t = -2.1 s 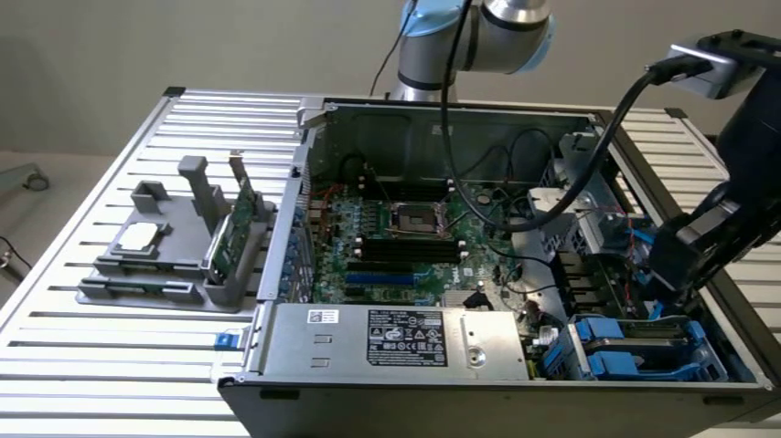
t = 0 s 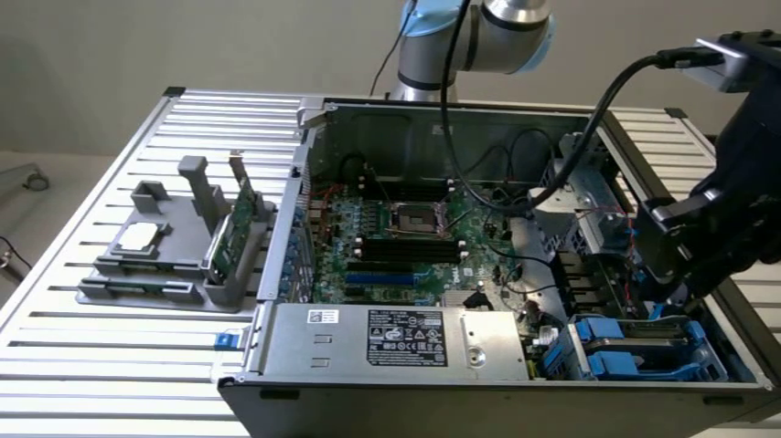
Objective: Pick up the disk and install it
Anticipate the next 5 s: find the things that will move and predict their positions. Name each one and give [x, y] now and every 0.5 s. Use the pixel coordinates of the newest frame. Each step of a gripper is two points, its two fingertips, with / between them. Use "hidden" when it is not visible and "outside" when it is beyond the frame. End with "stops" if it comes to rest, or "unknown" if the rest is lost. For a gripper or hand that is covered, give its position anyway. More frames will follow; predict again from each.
gripper: [691, 288]/[654, 293] [691, 287]/[653, 292] [685, 278]/[648, 282] [684, 276]/[646, 279] [683, 277]/[644, 277] [682, 277]/[642, 276] [681, 280]/[640, 276] [679, 284]/[638, 277] [676, 287]/[636, 278] stops

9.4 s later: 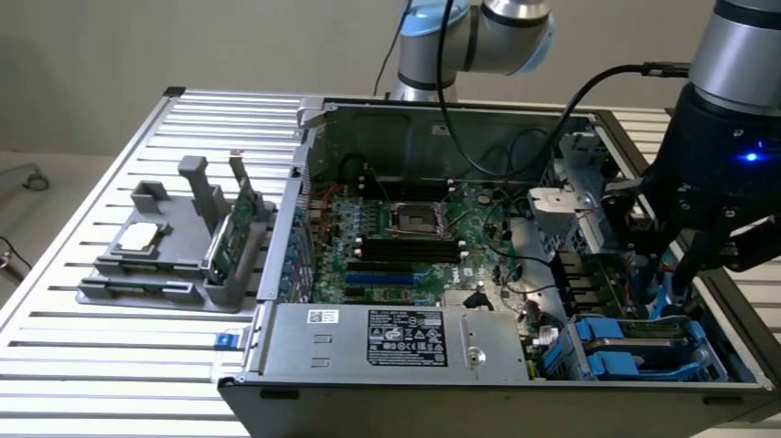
gripper: [676, 287]/[645, 281] [672, 282]/[642, 276] [673, 282]/[643, 277] [675, 285]/[645, 280] [668, 286]/[652, 284] [664, 286]/[655, 285] [659, 285]/[650, 283] [657, 280]/[648, 279] [658, 283]/[648, 281] [659, 290]/[650, 288] [658, 296]/[648, 294]

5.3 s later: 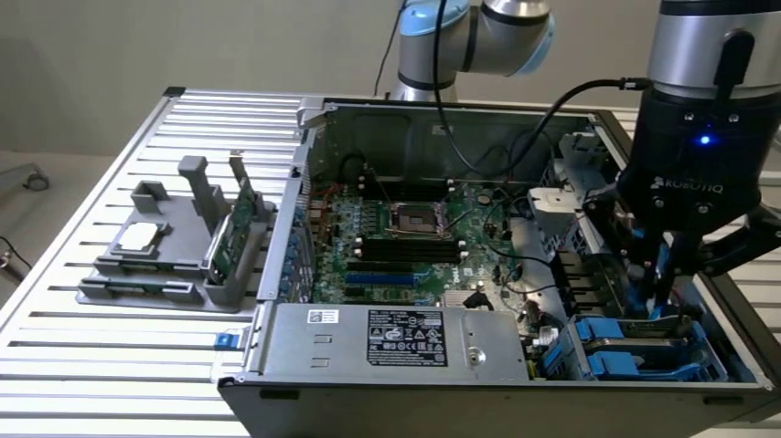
gripper: [656, 300]/[647, 298] [655, 305]/[646, 303] [662, 308]/[639, 302] [670, 310]/[632, 301] [672, 312]/[634, 303] [677, 315]/[638, 305] [683, 319]/[644, 308] stops

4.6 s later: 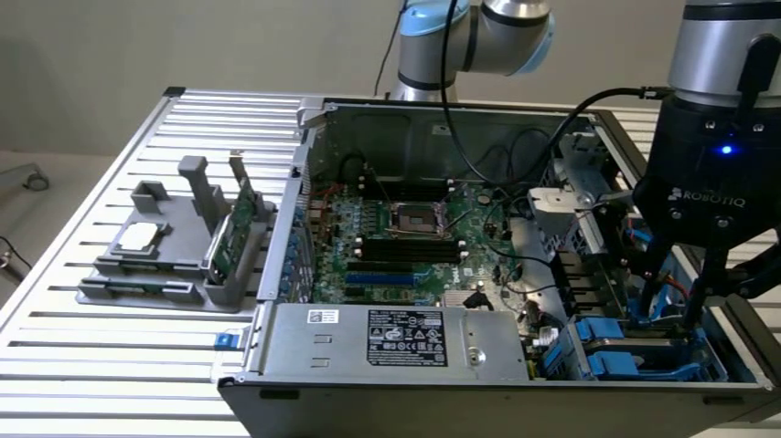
gripper: [686, 321]/[646, 310] [686, 321]/[646, 310] [684, 320]/[645, 308] [682, 316]/[643, 304] [686, 315]/[647, 303] [689, 315]/[649, 302] [703, 318]/[662, 305] [712, 326]/[670, 312] [713, 330]/[672, 315] [709, 328]/[668, 313] [703, 326]/[664, 310]

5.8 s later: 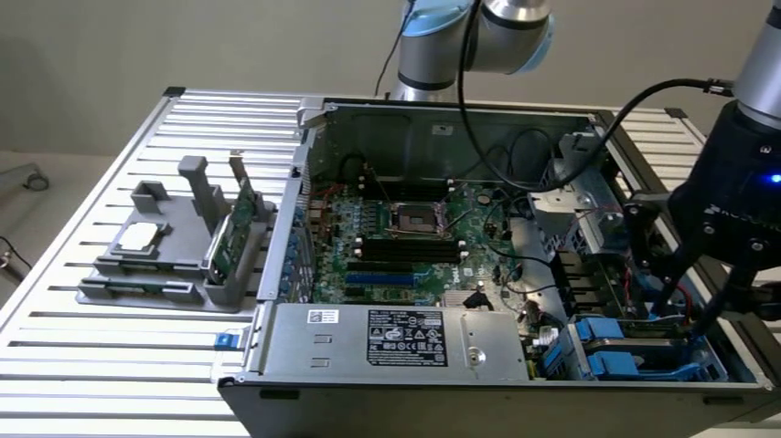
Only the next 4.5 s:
gripper: [698, 327]/[661, 309] [701, 328]/[663, 311] [703, 330]/[665, 312] [704, 332]/[666, 313] [710, 334]/[672, 315] [720, 341]/[681, 321] [716, 347]/[678, 326] [709, 348]/[672, 326] [701, 348]/[667, 325] [694, 348]/[662, 325]

